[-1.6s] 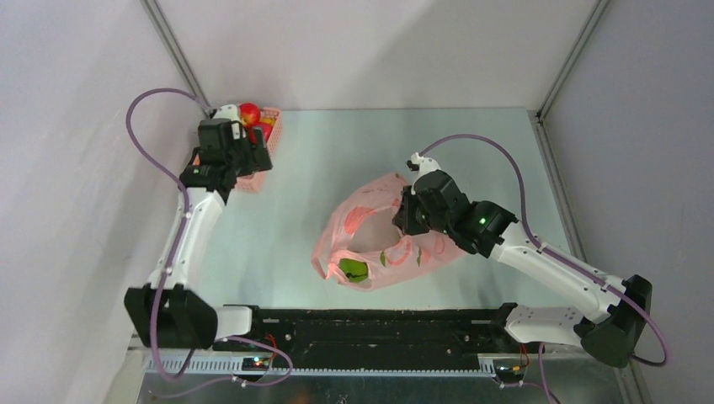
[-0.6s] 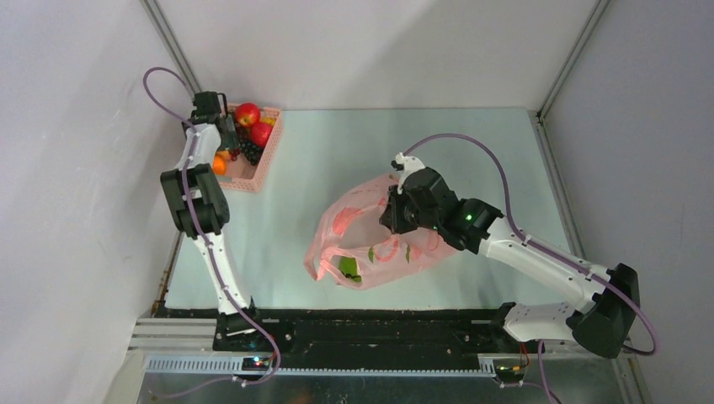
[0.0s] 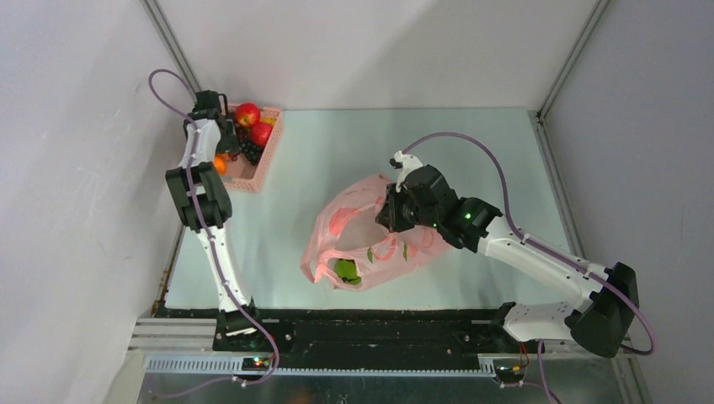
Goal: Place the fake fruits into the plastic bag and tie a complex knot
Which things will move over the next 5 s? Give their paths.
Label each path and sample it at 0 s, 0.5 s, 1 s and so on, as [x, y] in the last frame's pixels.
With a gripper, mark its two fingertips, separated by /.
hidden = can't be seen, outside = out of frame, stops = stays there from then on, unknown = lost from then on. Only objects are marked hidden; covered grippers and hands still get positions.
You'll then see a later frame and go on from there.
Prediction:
orange fruit: [219, 165] [220, 167] [218, 160] [236, 147] [299, 179] [352, 214] [378, 236] [376, 260] hidden [389, 268] [381, 264]
green fruit: [347, 270] [347, 270] [347, 270] [348, 270] [354, 265] [357, 265] [356, 265] [365, 253] [379, 238] stops
robot's left gripper: [199, 160]/[227, 155] [205, 168]/[226, 164] [204, 158]/[225, 152] [207, 133]/[230, 125] [299, 179]/[323, 181] [354, 212]/[375, 221] [363, 229]/[385, 237] [370, 245]/[393, 253] [366, 240]/[394, 253] [335, 238]/[359, 258] [295, 245]/[324, 258]
robot's right gripper: [377, 218]/[377, 218] [377, 218]/[377, 218] [378, 218]/[378, 218] [384, 217]/[384, 217] [393, 218]/[393, 218] [396, 220]/[396, 220] [398, 220]/[398, 220] [397, 221]/[397, 221] [397, 221]/[397, 221] [390, 217]/[390, 217] [354, 195]/[354, 195]

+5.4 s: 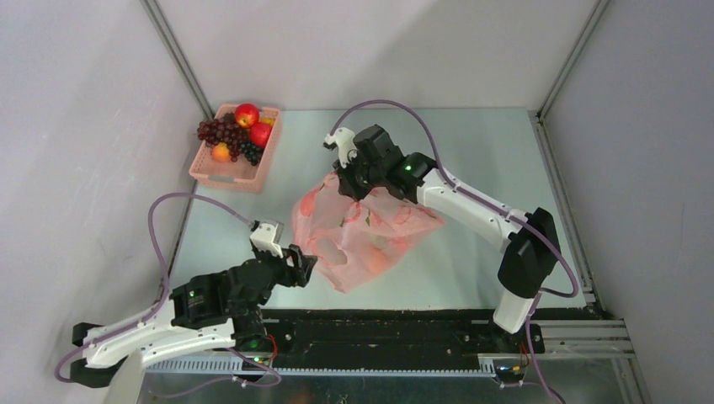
pink plastic bag: [360, 230] [364, 230] [367, 230] [364, 227] [365, 223] [364, 220] [366, 213] [379, 223] [382, 234] stops
orange fruit: [376, 262] [368, 261] [359, 260] hidden hidden hidden hidden [385, 269] [392, 268] [397, 267] [396, 262]
green fruit: [377, 240] hidden hidden hidden hidden hidden hidden [353, 285] [355, 287] stops
robot's left gripper: [293, 250]/[316, 256] [302, 253]/[311, 255] [316, 250]/[316, 250] [318, 235]/[318, 235] [310, 228]/[310, 228] [309, 229]/[309, 229] [305, 200]/[305, 200] [304, 138]/[304, 138] [329, 172]/[329, 172] [324, 185]/[335, 190] [337, 190]/[337, 190]
robot's right gripper: [341, 191]/[341, 191] [344, 191]/[344, 191] [348, 191]/[362, 178] [352, 259]/[369, 225] [319, 305]/[327, 282] [330, 291]/[340, 268] [354, 244]/[354, 244] [441, 137]/[441, 137] [415, 182]/[415, 182] [419, 181]/[419, 181] [421, 186]/[434, 181]

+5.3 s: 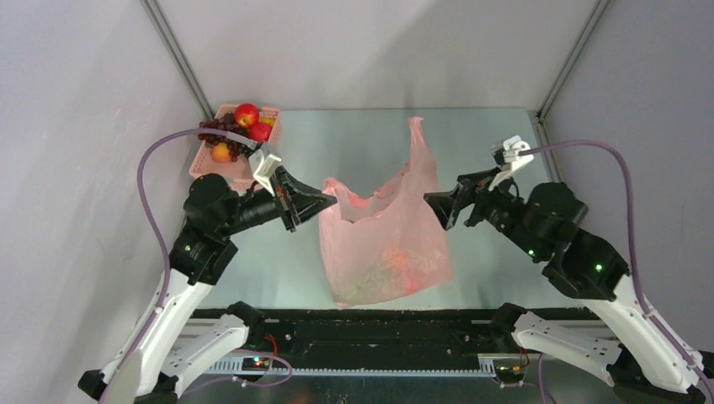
pink plastic bag: [387, 235] [386, 242] [386, 241] [386, 241] [389, 242] [391, 243] [399, 248] [405, 256] stops
orange fruit: [396, 260] [397, 262] [397, 262] [397, 261] [398, 263] [398, 265] [399, 264] [397, 258] [403, 266] [407, 272] [408, 275]
robot's left gripper: [336, 198]/[336, 198] [339, 220]/[339, 220] [341, 225]/[341, 225] [342, 229]/[342, 229] [342, 229]/[342, 229] [335, 214]/[341, 247] [349, 203]/[349, 245] [380, 227]/[377, 252] [379, 245]/[379, 245] [375, 233]/[375, 233] [374, 232]/[374, 232]
robot's right gripper: [425, 193]/[457, 177] [371, 201]/[392, 169] [331, 210]/[346, 187] [325, 216]/[334, 197] [329, 213]/[331, 208] [338, 206]/[338, 206] [353, 214]/[353, 214] [362, 214]/[362, 214] [367, 221]/[373, 195] [362, 236]/[376, 201] [350, 221]/[369, 193]

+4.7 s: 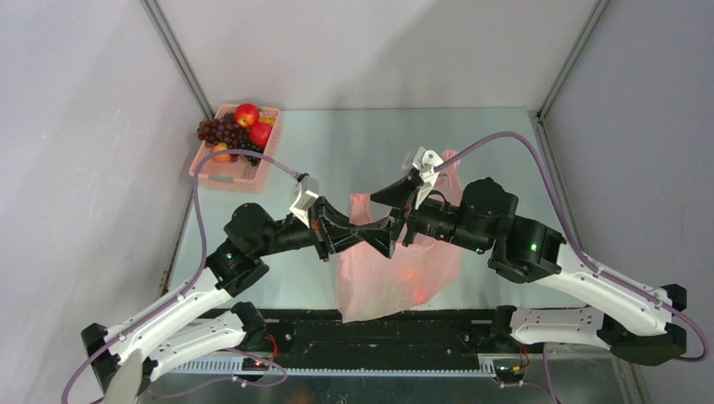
pink plastic bag: [402, 256] [402, 255] [402, 253] [395, 255] [390, 252] [388, 254] [388, 254] [387, 254] [389, 263] [391, 272] [390, 275]
orange fruit: [408, 275] [409, 275] [409, 276] [407, 273] [399, 272] [393, 261] [391, 260] [388, 259] [388, 262] stops
robot's left gripper: [374, 232]/[374, 232] [374, 232]/[374, 232] [377, 230]/[378, 239] [382, 236]/[382, 236] [368, 236]/[368, 236] [366, 243]/[366, 243] [365, 245]/[365, 245] [365, 246]/[365, 246] [368, 174]/[376, 213] [405, 183]/[412, 214] [415, 200]/[416, 204]
robot's right gripper: [352, 227]/[370, 196] [351, 218]/[366, 195] [358, 207]/[358, 207] [368, 210]/[384, 185] [426, 172]/[457, 142] [424, 188]/[443, 155] [419, 189]/[435, 157] [419, 176]/[420, 176] [412, 200]/[412, 200] [406, 209]/[406, 209] [407, 210]/[407, 210]

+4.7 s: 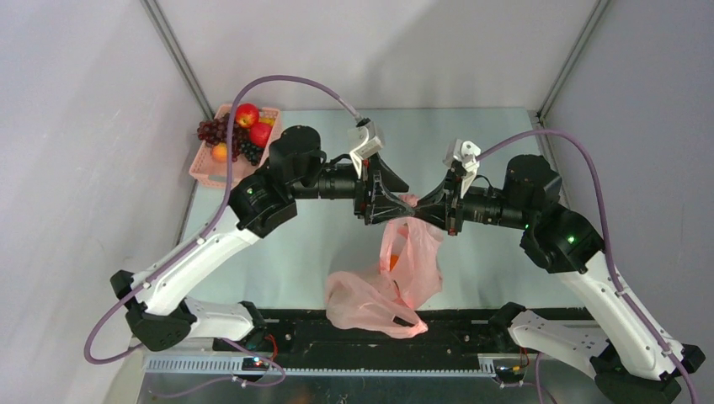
orange fruit: [394, 264] [389, 264] [385, 264] stops
robot's left gripper: [409, 189]/[415, 211] [416, 202]/[416, 202] [414, 202]/[414, 202] [416, 210]/[416, 210] [416, 214]/[416, 214] [407, 202]/[405, 240] [370, 247]/[357, 291] [355, 272]/[332, 319] [369, 300]/[341, 337] [361, 315]/[330, 350] [349, 320]/[317, 357]
robot's right gripper: [407, 209]/[407, 209] [407, 225]/[416, 197] [426, 236]/[441, 200] [410, 223]/[422, 186] [400, 222]/[402, 202] [407, 218]/[407, 218] [412, 216]/[412, 216] stops

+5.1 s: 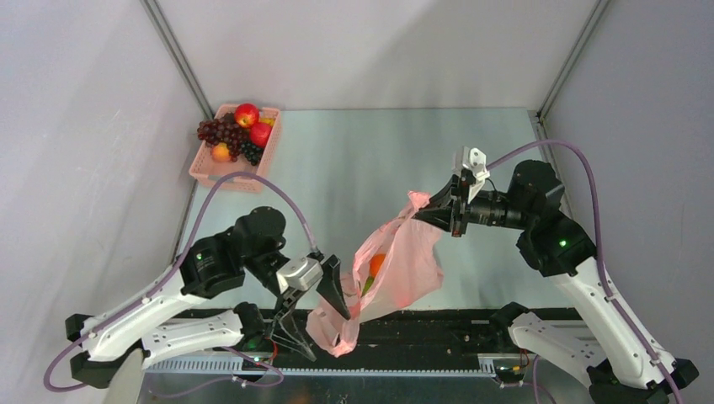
pink plastic bag: [383, 275] [384, 272] [390, 269] [384, 278] [377, 288] [378, 288] [378, 289] [378, 287] stops
robot's left gripper: [349, 320]/[316, 358] [357, 313]/[332, 349] [365, 313]/[364, 314] [360, 249]/[360, 249] [359, 251]/[359, 251] [365, 258]/[367, 269] [370, 245]/[376, 271] [377, 249]/[377, 249] [372, 245]/[372, 245] stops
robot's right gripper: [409, 211]/[409, 211] [406, 211]/[406, 211] [407, 215]/[407, 215] [407, 243]/[407, 243] [381, 257]/[381, 257] [379, 257]/[379, 257] [380, 259]/[380, 259] [383, 262]/[383, 262] [393, 266]/[407, 234] [381, 264]/[401, 231] [377, 270]/[397, 236]

